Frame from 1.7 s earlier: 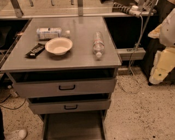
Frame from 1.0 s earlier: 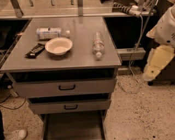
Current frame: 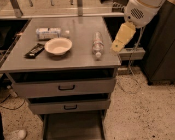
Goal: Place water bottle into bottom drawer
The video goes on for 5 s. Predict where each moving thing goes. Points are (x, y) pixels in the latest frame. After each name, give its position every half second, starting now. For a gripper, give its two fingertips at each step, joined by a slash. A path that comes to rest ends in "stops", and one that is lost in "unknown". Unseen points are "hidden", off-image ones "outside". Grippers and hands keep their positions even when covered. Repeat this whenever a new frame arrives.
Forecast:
white robot gripper with yellow fingers: (113, 53)/(133, 25) (105, 48)/(127, 24) (97, 44)/(122, 23) (91, 41)/(118, 23) (88, 42)/(116, 25) (86, 43)/(113, 27) (85, 44)/(112, 28) (85, 45)/(111, 30) (84, 47)/(110, 33) (84, 49)/(108, 35) (87, 50)/(107, 39)

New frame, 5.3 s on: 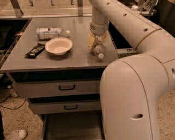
clear water bottle with red-striped label: (98, 45) (98, 45) (100, 46) (106, 49) (114, 54) (116, 55) (123, 61) (126, 72) (125, 80) (123, 93) (117, 116)
white robot gripper with yellow fingers: (90, 50)/(104, 42) (92, 51)/(104, 43) (94, 51)/(104, 43) (101, 53)/(111, 46) (108, 58)/(119, 50) (110, 59)/(122, 51) (115, 65)/(128, 57) (118, 77)/(131, 68) (117, 84)/(131, 75) (115, 96)/(128, 87) (110, 119)/(122, 111)

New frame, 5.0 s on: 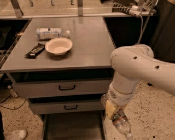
clear water bottle with red-striped label: (117, 116) (114, 119) (105, 127) (99, 132) (97, 133) (92, 135) (88, 137) (86, 138) (84, 139) (81, 139) (79, 139)
white robot gripper with yellow fingers: (110, 119)/(122, 111) (107, 121)/(119, 114) (98, 129)/(110, 124) (93, 133)/(104, 128) (91, 134)/(102, 130) (87, 136)/(97, 134) (83, 138)/(92, 137) (81, 139)/(90, 138) (79, 139)/(87, 139) (76, 139)/(84, 139) (74, 139)/(82, 139)

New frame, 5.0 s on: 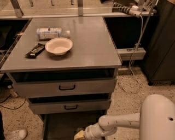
clear water bottle with red-striped label: (79, 139) (75, 138) (73, 136) (71, 135) (70, 135) (70, 135) (69, 135) (70, 135) (70, 136) (70, 136) (66, 133)
white robot gripper with yellow fingers: (74, 139)/(82, 139) (71, 137)/(78, 139) (69, 134)/(76, 138) (68, 132)/(74, 136) (67, 132)/(74, 136) (66, 132)/(73, 136) (66, 132)/(73, 136) (66, 132)/(73, 136) (67, 133)/(73, 137) (67, 133)/(73, 137) (66, 129)/(73, 138)

